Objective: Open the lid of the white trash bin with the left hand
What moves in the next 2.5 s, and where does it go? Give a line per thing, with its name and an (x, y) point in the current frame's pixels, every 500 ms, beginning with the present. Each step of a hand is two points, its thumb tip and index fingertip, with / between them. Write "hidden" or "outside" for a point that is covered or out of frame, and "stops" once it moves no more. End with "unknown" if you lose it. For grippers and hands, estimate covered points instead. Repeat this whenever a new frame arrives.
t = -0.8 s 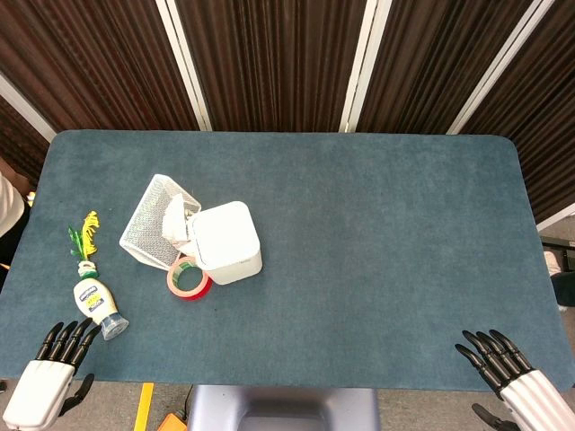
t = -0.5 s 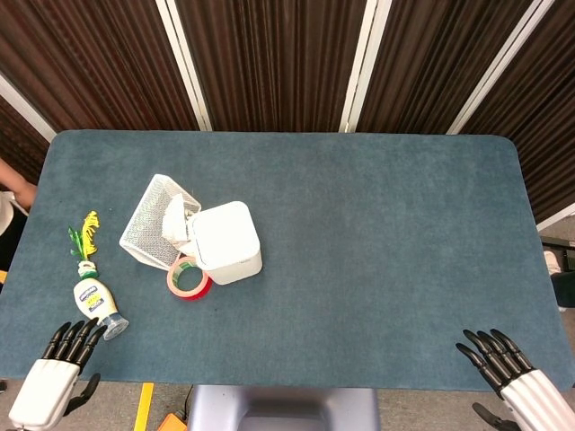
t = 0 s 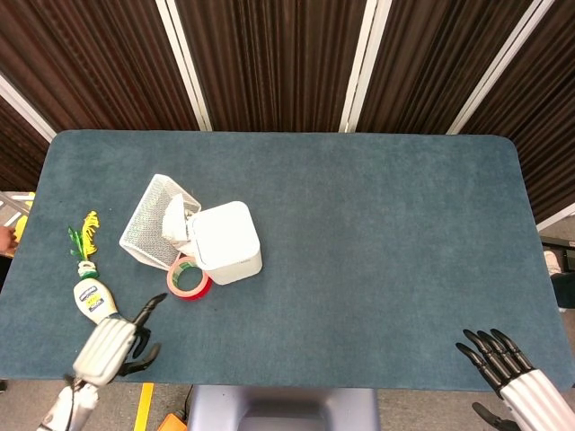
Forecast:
left hand: (159, 344)/(167, 294) (198, 311)/(204, 262) (222, 290)/(227, 243) (227, 289)/(232, 244) (228, 292)/(233, 245) (221, 299)/(228, 249)
right hand: (473, 404)/(456, 345) (477, 405)/(462, 344) (482, 404)/(469, 342) (485, 403)/(473, 340) (486, 402)/(475, 340) (484, 405)/(471, 342)

